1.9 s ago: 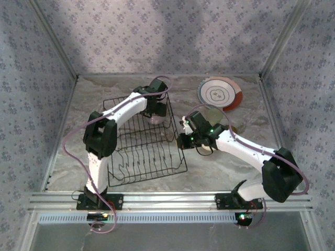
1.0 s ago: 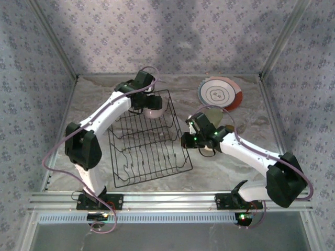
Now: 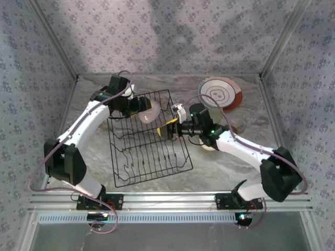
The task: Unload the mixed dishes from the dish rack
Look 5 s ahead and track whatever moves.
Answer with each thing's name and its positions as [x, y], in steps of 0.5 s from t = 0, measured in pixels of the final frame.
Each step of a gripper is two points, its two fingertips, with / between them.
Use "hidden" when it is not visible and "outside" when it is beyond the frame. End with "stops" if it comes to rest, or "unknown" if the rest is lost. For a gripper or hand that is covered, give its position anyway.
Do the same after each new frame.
lilac bowl: [150, 112] [152, 110] [151, 109] [150, 109] [146, 112] [138, 118] [131, 125] [124, 120] [127, 117] stops
robot's left gripper: [138, 112]/[150, 107] [142, 113]/[151, 106] [142, 112]/[150, 104] [141, 112]/[149, 104] [142, 110]/[149, 103] [143, 110]/[149, 102] [146, 104]/[147, 102] [130, 110]/[137, 105] [116, 119]/[128, 114] [114, 110]/[124, 107] [113, 110]/[122, 108]
robot's right gripper: [158, 130]/[167, 125] [150, 125]/[156, 121] [149, 121]/[153, 118] [152, 123]/[158, 119] [149, 118]/[155, 116] [148, 114]/[151, 112] [149, 111]/[149, 111] [152, 113]/[152, 113] [153, 119]/[154, 119] [152, 122]/[154, 121] [154, 125]/[158, 124]

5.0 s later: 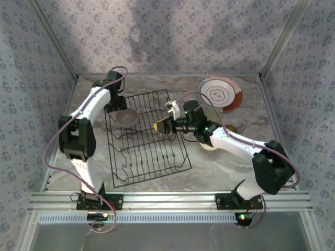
lilac bowl: [127, 118] [127, 118] [129, 117] [134, 117] [141, 118] [146, 119] [146, 120] [155, 120] [174, 120] [194, 120] [204, 124]
robot's left gripper: [113, 110]/[122, 108] [114, 117]/[121, 115] [117, 119]/[118, 119] [122, 119]/[122, 119] [130, 117]/[130, 117] [135, 119]/[135, 119] [135, 119]/[135, 119] [135, 121]/[138, 120] [128, 117]/[147, 116] [133, 120]/[150, 121] [133, 123]/[147, 129]
robot's right gripper: [154, 125]/[158, 124] [155, 126]/[158, 125] [156, 127]/[160, 125] [158, 124]/[167, 122] [153, 120]/[165, 117] [152, 121]/[160, 119] [154, 123]/[159, 122] [157, 121]/[159, 121] [164, 120]/[165, 120] [201, 115]/[201, 115] [221, 135]/[222, 135]

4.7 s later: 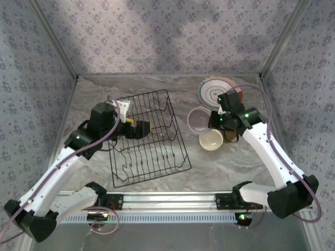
lilac bowl: [200, 120] [206, 127] [211, 133] [211, 135] stops
black wire dish rack: [145, 137] [145, 137] [145, 137] [145, 137] [145, 137] [145, 137] [145, 137] [145, 137] [146, 136] [149, 131] [154, 118]
robot's left gripper: [134, 122]/[150, 125] [133, 122]/[147, 129] [133, 121]/[147, 128] [133, 121]/[147, 128] [133, 122]/[147, 129] [129, 122]/[145, 127] [113, 124]/[131, 123] [104, 133]/[118, 128] [104, 137]/[112, 133] [113, 131]/[113, 131] [120, 115]/[120, 115]
robot's right gripper: [212, 122]/[212, 122] [222, 136]/[222, 136] [222, 135]/[222, 136] [221, 138]/[221, 138] [222, 139]/[222, 139] [218, 138]/[222, 140] [217, 134]/[224, 137] [198, 134]/[212, 134] [182, 138]/[196, 137] [180, 139]/[185, 139] [186, 131]/[187, 131]

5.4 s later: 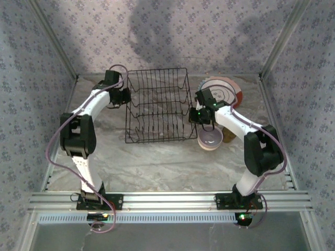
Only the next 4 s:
amber tumbler: [229, 133] [229, 133] [229, 133] [229, 133] [229, 133] [229, 134] [227, 132] [226, 128] [225, 124]
robot's left gripper: [129, 100]/[129, 100] [130, 95]/[133, 93] [118, 83]/[132, 75] [89, 87]/[108, 82] [87, 125]/[107, 120] [85, 130]/[103, 123] [89, 126]/[107, 122] [91, 123]/[109, 119] [91, 123]/[109, 119]
robot's right gripper: [190, 119]/[192, 119] [190, 112]/[193, 113] [182, 99]/[198, 103] [212, 100]/[232, 102] [234, 122]/[254, 128] [235, 124]/[253, 131] [233, 126]/[251, 132] [229, 120]/[247, 123] [226, 115]/[243, 118]

